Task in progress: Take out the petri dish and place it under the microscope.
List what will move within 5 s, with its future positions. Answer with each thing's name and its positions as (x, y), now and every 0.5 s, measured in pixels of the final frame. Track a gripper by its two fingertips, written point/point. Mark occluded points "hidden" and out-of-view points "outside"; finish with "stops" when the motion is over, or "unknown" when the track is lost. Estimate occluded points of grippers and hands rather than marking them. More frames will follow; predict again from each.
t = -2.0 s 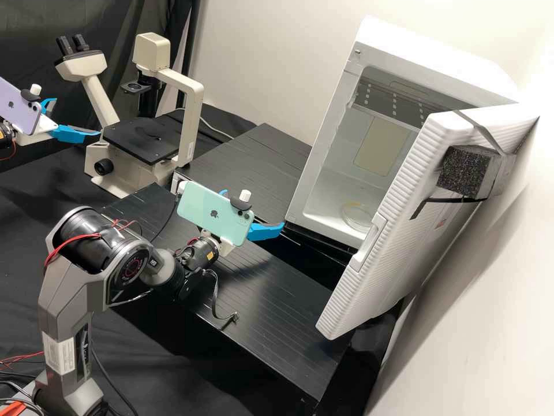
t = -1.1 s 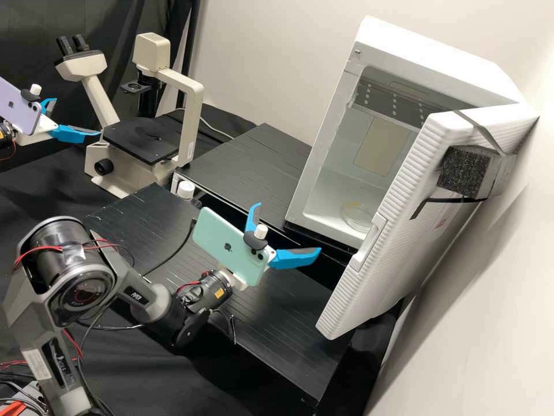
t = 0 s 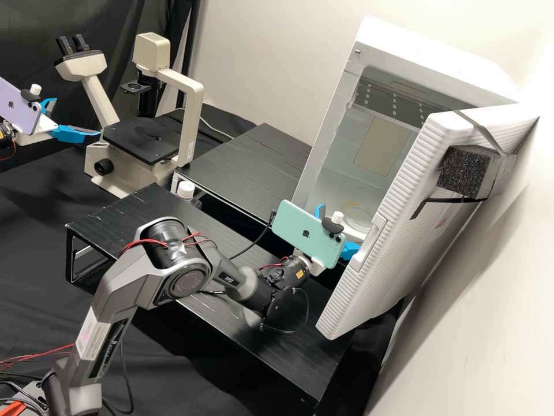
clear petri dish: (359, 217) (359, 217) hidden hidden hidden hidden hidden hidden hidden hidden (300, 222)
robot's right gripper: (381, 245)/(323, 207) (384, 248)/(328, 209) (392, 245)/(334, 208) (395, 232)/(334, 200) (397, 235)/(337, 204) (388, 228)/(347, 207) (387, 227)/(346, 206) (387, 227)/(347, 205) (383, 232)/(343, 209) (384, 240)/(341, 213) (322, 234)/(279, 206)

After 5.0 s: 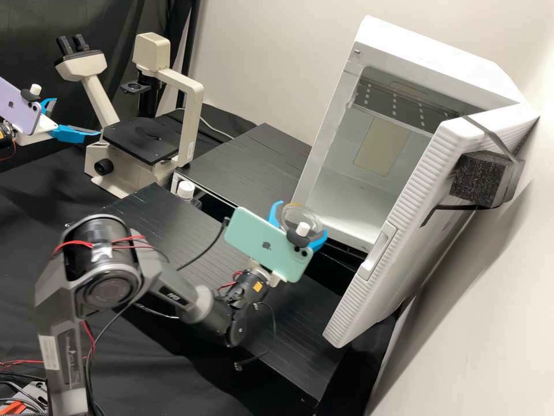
clear petri dish: (300, 222) (232, 188) (163, 153) (156, 140) (147, 132) (145, 137) (147, 133) (154, 128) (157, 127) stops
robot's right gripper: (322, 234)/(279, 206) (220, 187)/(167, 173) (174, 155)/(122, 146) (180, 140)/(134, 132) (169, 132)/(125, 127) (165, 137)/(123, 131) (169, 133)/(129, 125) (182, 137)/(127, 125) (187, 135)/(133, 125) (187, 138)/(132, 124) (183, 135)/(124, 121)

